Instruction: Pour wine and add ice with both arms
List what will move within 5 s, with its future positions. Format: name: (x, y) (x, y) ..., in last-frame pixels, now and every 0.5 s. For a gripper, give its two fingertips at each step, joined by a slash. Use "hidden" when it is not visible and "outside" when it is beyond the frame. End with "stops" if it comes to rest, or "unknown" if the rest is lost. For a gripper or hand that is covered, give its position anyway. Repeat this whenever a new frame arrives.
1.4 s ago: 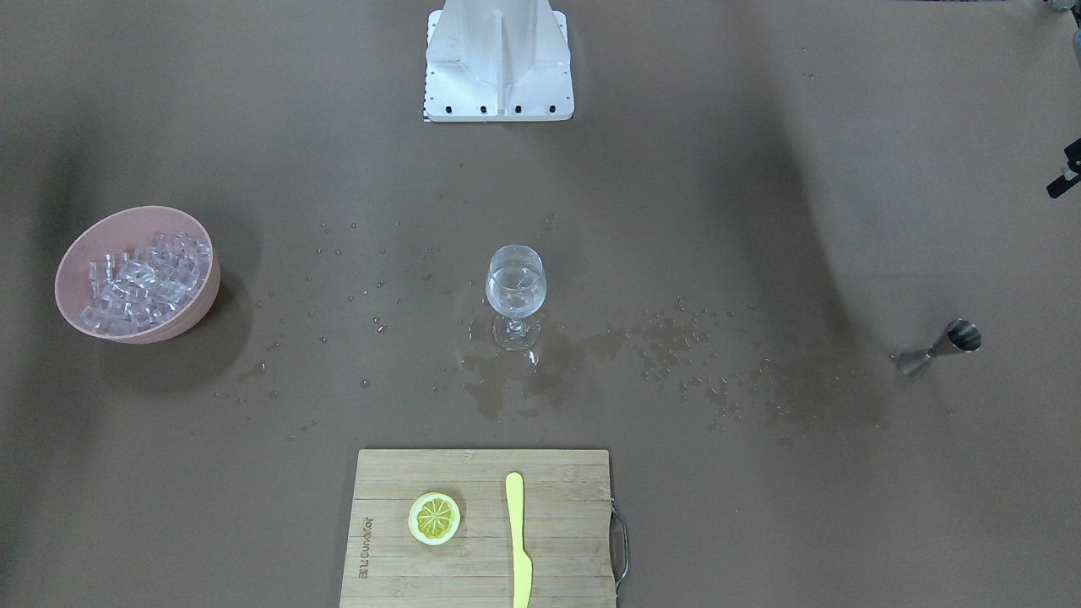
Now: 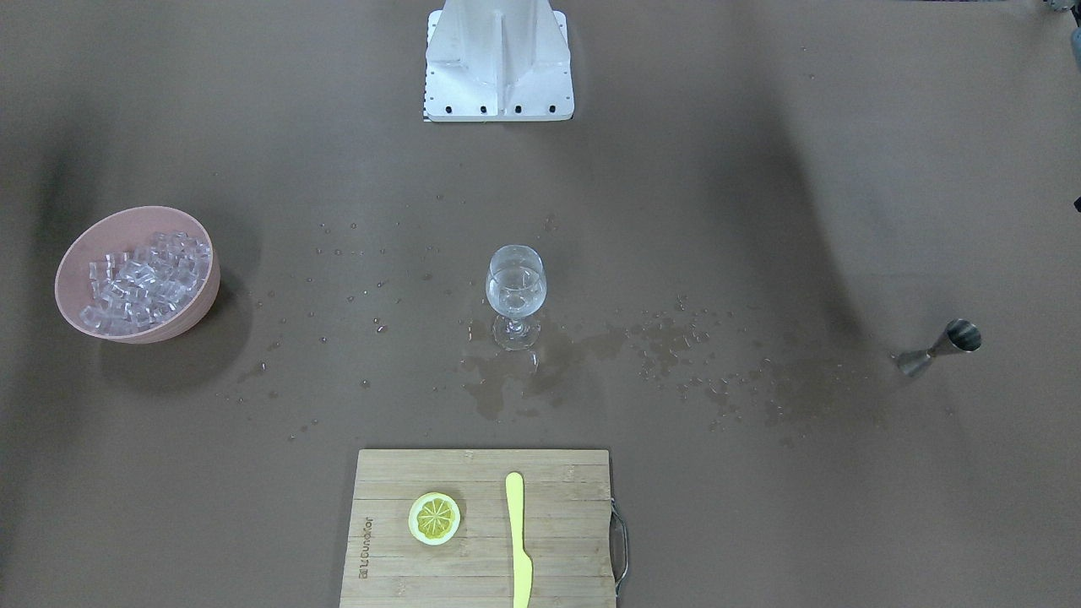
robot's left gripper: outside/(1079, 213) outside/(1058, 225) outside/(1039, 242) outside/(1014, 262) (1017, 300)/(952, 289) (993, 326)/(930, 319) (986, 341)/(927, 337) (962, 350)/(905, 347) (965, 361)/(907, 359) (963, 367)/(906, 367) (959, 371)/(906, 371)

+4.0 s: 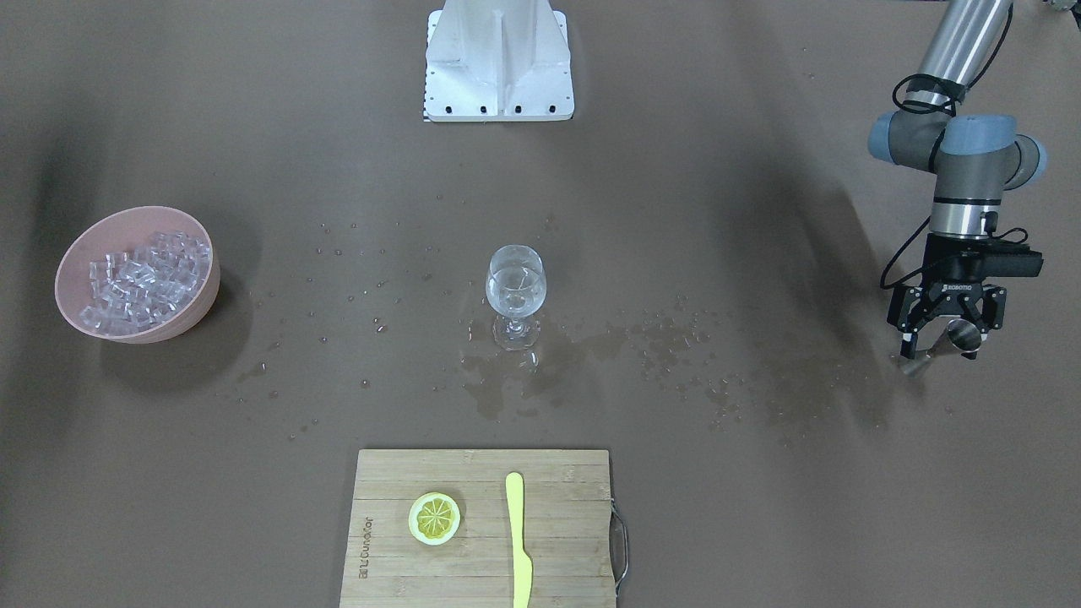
steel jigger: (939, 348) (939, 350) (939, 351) (932, 350) (879, 325) (820, 300) (727, 278) (633, 257) (590, 253) (565, 255) (562, 250)
robot's left gripper: (964, 361)/(907, 360) (963, 367)/(906, 367) (958, 372)/(906, 371) (935, 378)/(919, 378) (893, 368)/(875, 366) (817, 333)/(797, 330) (691, 312)/(671, 307) (630, 290)/(613, 286) (593, 283)/(578, 279) (574, 286)/(562, 283) (570, 284)/(561, 280)

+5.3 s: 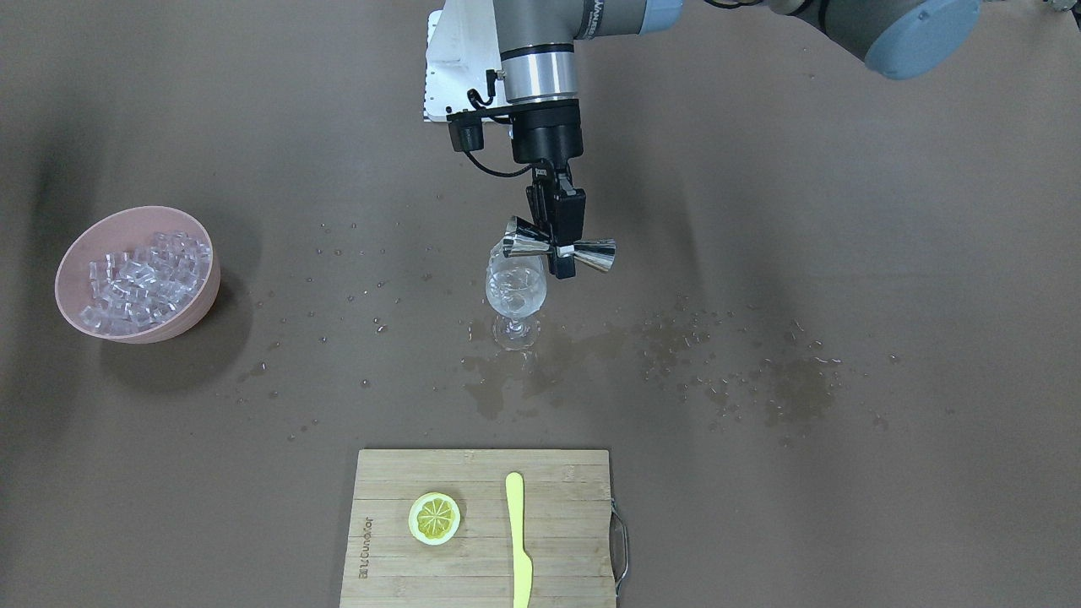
steel jigger: (559, 247) (566, 241) (572, 236) (580, 235) (649, 246) (764, 268) (880, 289) (920, 296) stops
robot's left gripper: (565, 277)/(559, 274) (575, 274)/(572, 270) (583, 266)/(581, 261) (581, 260)/(580, 255) (650, 269)/(638, 267) (771, 280)/(753, 278) (883, 319)/(867, 316) (929, 327)/(914, 324) (944, 325)/(907, 317) (961, 307)/(907, 292) (984, 285)/(931, 269)

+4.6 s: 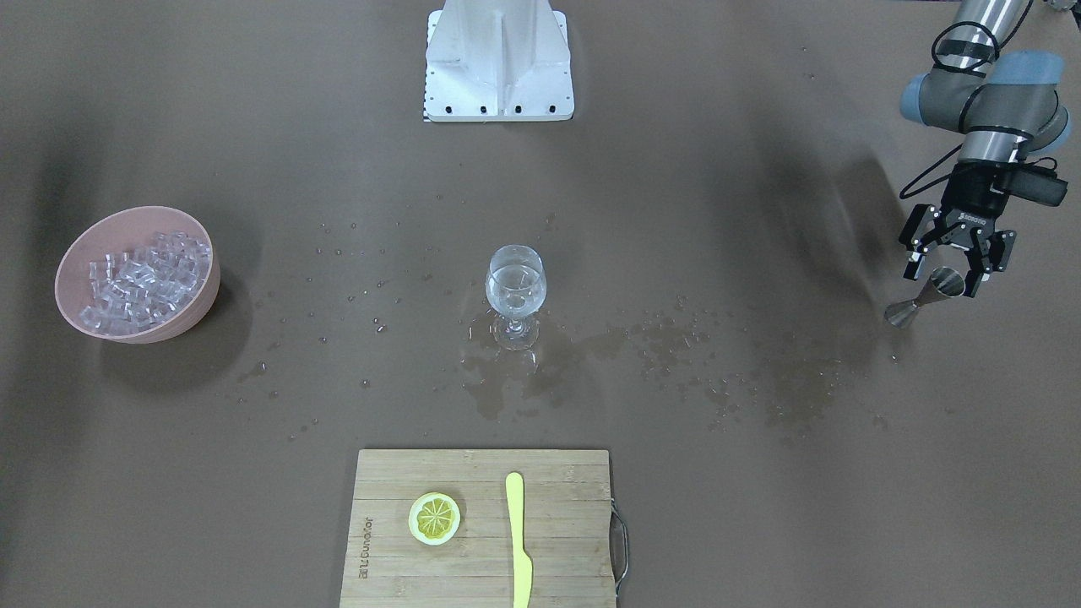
clear ice cube: (152, 272) (152, 272) (152, 272) (152, 272) (152, 272) (152, 272) (152, 272) (152, 272) (155, 271) (167, 265) (180, 260)
robot's left gripper: (962, 302)/(909, 286) (999, 286)/(945, 270) (1078, 270)/(1027, 263) outside/(1059, 252) stops
robot's right gripper: outside outside outside outside (20, 236)/outside (119, 252)/(56, 286) (158, 254)/(103, 283) (160, 257)/(115, 280) (166, 262)/(125, 283) (161, 269)/(133, 283) (165, 267)/(148, 276)

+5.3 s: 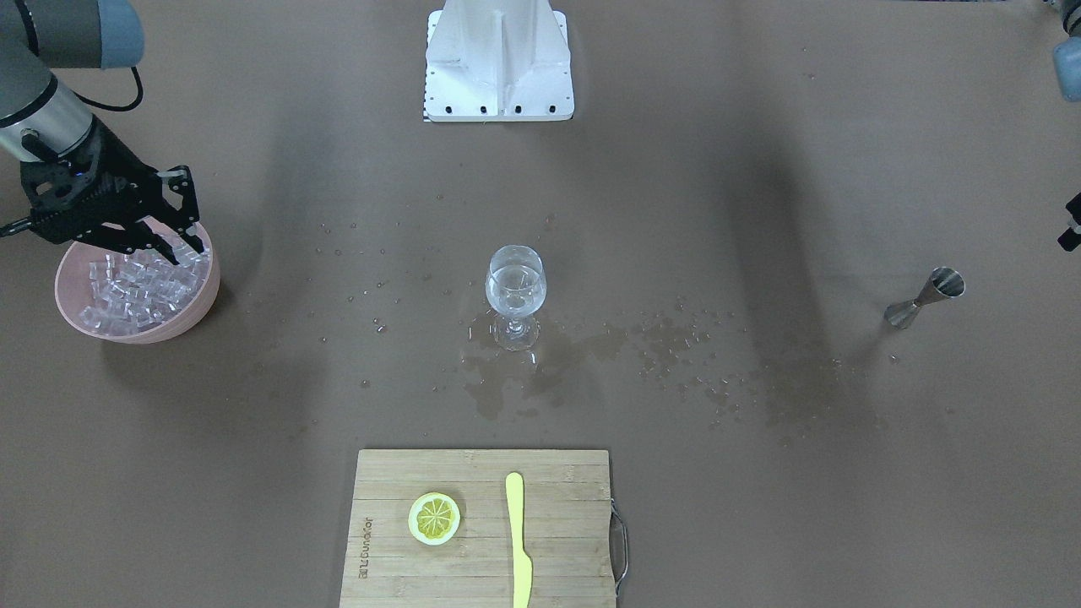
clear ice cube: (187, 257) (364, 244) (478, 240) (517, 249) (516, 268) (515, 284) stops
robot's right gripper: (204, 250)/(185, 260) (384, 235)/(364, 242) (506, 242)/(485, 248) (538, 241)/(505, 250) (547, 236)/(473, 254) (393, 258)/(320, 280) (135, 289)/(54, 315) outside outside outside outside

